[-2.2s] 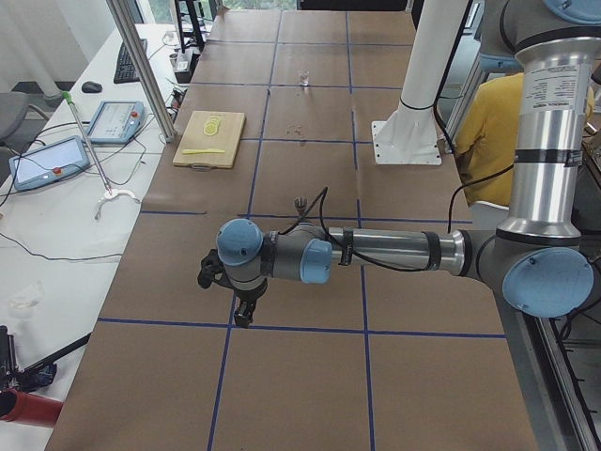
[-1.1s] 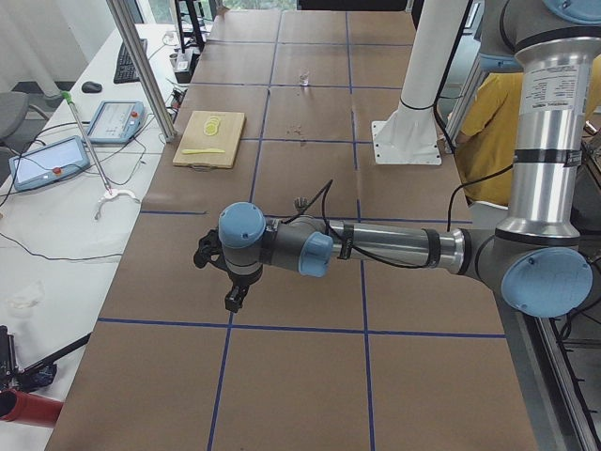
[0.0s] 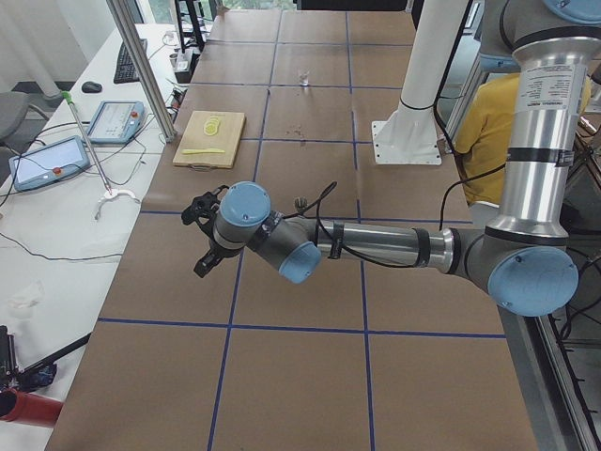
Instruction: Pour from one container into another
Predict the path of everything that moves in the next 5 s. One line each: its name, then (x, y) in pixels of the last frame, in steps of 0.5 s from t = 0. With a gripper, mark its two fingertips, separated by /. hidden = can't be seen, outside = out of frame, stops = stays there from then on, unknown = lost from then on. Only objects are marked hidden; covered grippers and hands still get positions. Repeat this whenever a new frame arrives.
robot's left gripper: (206, 269)/(230, 246) (214, 235)/(239, 215) (237, 185)/(255, 164) (254, 175)/(264, 154) (274, 191)/(278, 169) (287, 207)/(289, 185) (291, 210)/(292, 189) (292, 213)/(293, 193) (295, 219)/(296, 199) (297, 219)/(298, 200) (296, 219)/(297, 204)

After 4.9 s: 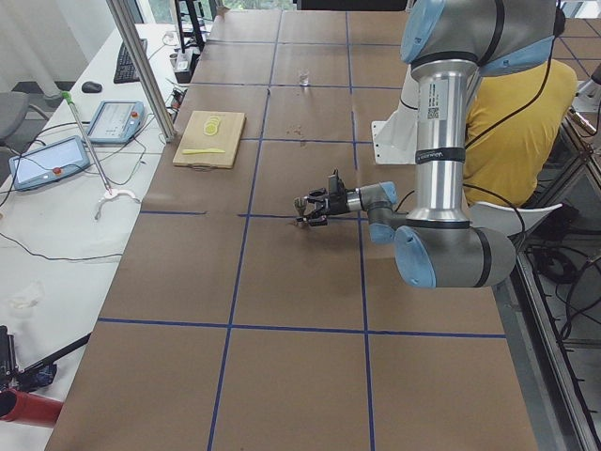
metal jigger: (300, 212) (300, 212) (300, 212) (301, 203) (304, 184) (307, 164) (293, 124) hidden hidden hidden hidden
robot's left gripper: (296, 219)/(297, 203) (296, 222)/(297, 207) (295, 222)/(296, 211) (294, 216)/(294, 211) (294, 203)/(295, 198) (301, 166)/(304, 162) (291, 128)/(295, 125) (275, 100)/(280, 98) (269, 81)/(274, 80) (265, 78)/(270, 78) (263, 80)/(268, 81)
robot's right gripper: (294, 6)/outside (294, 6)/outside (294, 6)/outside (294, 6)/outside (294, 6)/outside (294, 6)/outside (293, 6)/outside (290, 4)/outside (287, 4)/outside (287, 13)/(286, 7) (296, 25)/(297, 19)

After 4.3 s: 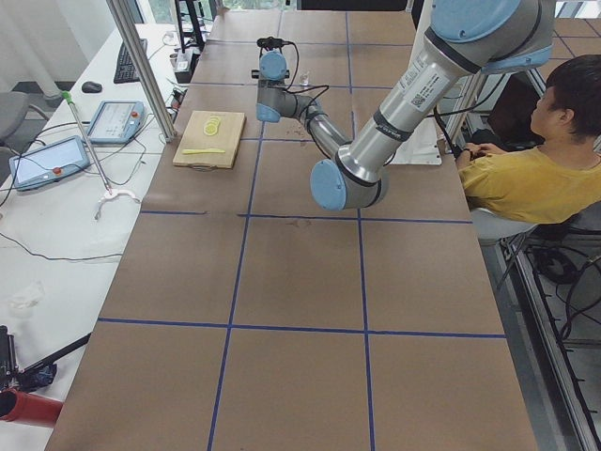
robot's left gripper: (267, 78)/(272, 78) (263, 79)/(269, 79) (262, 82)/(268, 82) (261, 85)/(266, 85) (260, 88)/(266, 88) stops
robot's right gripper: (287, 8)/(285, 2) (291, 21)/(291, 16) (303, 36)/(305, 29) (306, 54)/(310, 46) (308, 67)/(311, 56) (307, 74)/(309, 64) (309, 77)/(310, 66) (307, 84)/(309, 73) (306, 84)/(308, 73) (302, 81)/(304, 70) (300, 81)/(302, 70)

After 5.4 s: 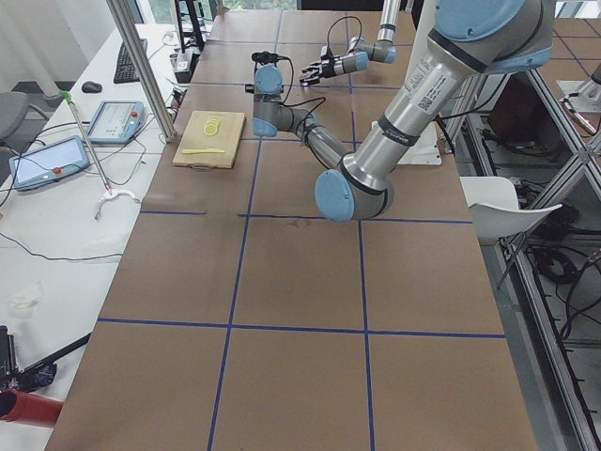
small clear glass cup: (304, 79) (304, 78) (303, 77) (301, 74) (293, 67) (285, 60) (278, 52) (271, 46) (268, 46) stops
robot's right gripper: (299, 83)/(301, 73) (297, 84)/(299, 77) (296, 82)/(298, 77) (294, 78)/(295, 73) (290, 67)/(290, 61) (283, 70)/(281, 63) (271, 63)/(269, 55) (265, 52)/(263, 43) (261, 51)/(260, 40) (258, 54)/(257, 42) (256, 60)/(255, 48)

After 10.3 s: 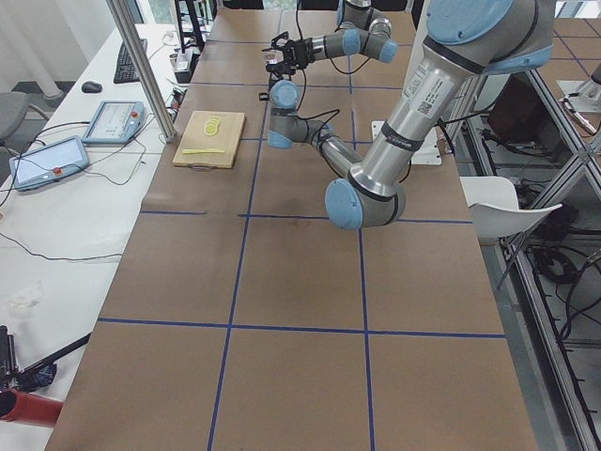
small clear glass cup: (270, 56) (270, 56) (271, 56) (272, 56) (273, 54) (273, 50) (278, 46) (281, 45) (283, 50) (288, 55) (293, 66)
robot's right gripper: (263, 65)/(260, 51) (263, 64)/(260, 50) (264, 64)/(261, 50) (265, 64)/(262, 50) (265, 63)/(262, 50) (265, 59)/(263, 45) (271, 54)/(268, 41) (274, 50)/(271, 40) (277, 54)/(276, 49) (282, 59)/(282, 54) (288, 73)/(289, 68)

